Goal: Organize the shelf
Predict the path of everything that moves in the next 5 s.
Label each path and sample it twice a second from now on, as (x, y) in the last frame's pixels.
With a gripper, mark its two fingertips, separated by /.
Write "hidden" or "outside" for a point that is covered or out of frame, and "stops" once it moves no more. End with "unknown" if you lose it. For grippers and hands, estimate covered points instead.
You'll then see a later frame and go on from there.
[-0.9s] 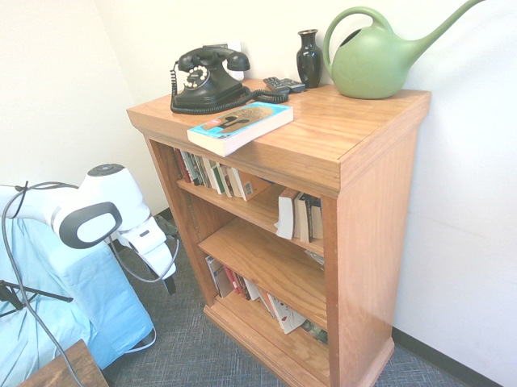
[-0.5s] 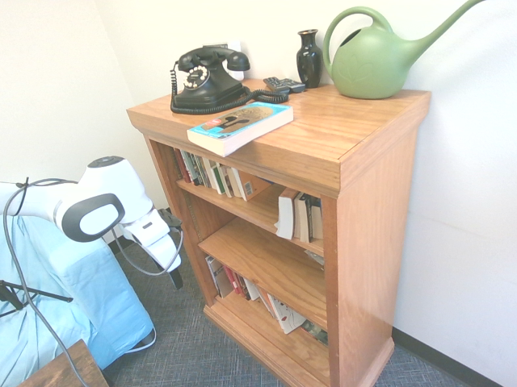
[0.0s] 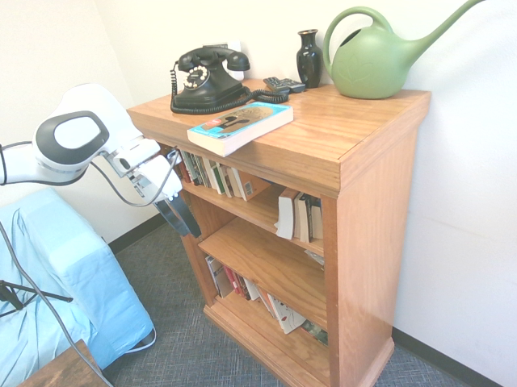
blue and gold paperback book: (241, 127) (241, 127) (241, 127) (241, 127) (241, 127) (241, 127) (241, 127) (242, 127) (243, 126) (243, 124) (221, 123)
gripper: (196, 233)/(185, 232) (195, 179)/(190, 199) (180, 148)/(181, 178) (180, 131)/(186, 165) (194, 121)/(200, 157) (208, 121)/(213, 156) (211, 121)/(216, 155) (212, 121)/(217, 151) (216, 131)/(218, 147) (217, 136)/(218, 142) (214, 126)/(214, 132)

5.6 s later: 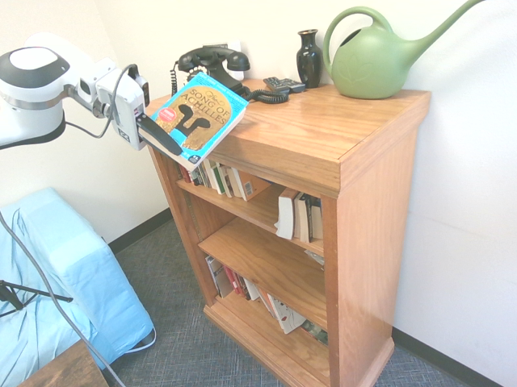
blue and gold paperback book: (195, 121) (166, 149) (159, 192) (181, 210) (201, 211) (220, 207) (226, 204) (232, 200) (236, 197) (235, 193) (234, 189)
gripper: (178, 151)/(178, 154) (153, 186)/(152, 188) (147, 233)/(146, 233) (168, 250)/(166, 249) (189, 247)/(186, 246) (205, 240)/(202, 239) (211, 229)/(208, 227) (225, 226)/(221, 225) (228, 225)/(224, 224) (226, 218)/(223, 217) (227, 214)/(224, 213)

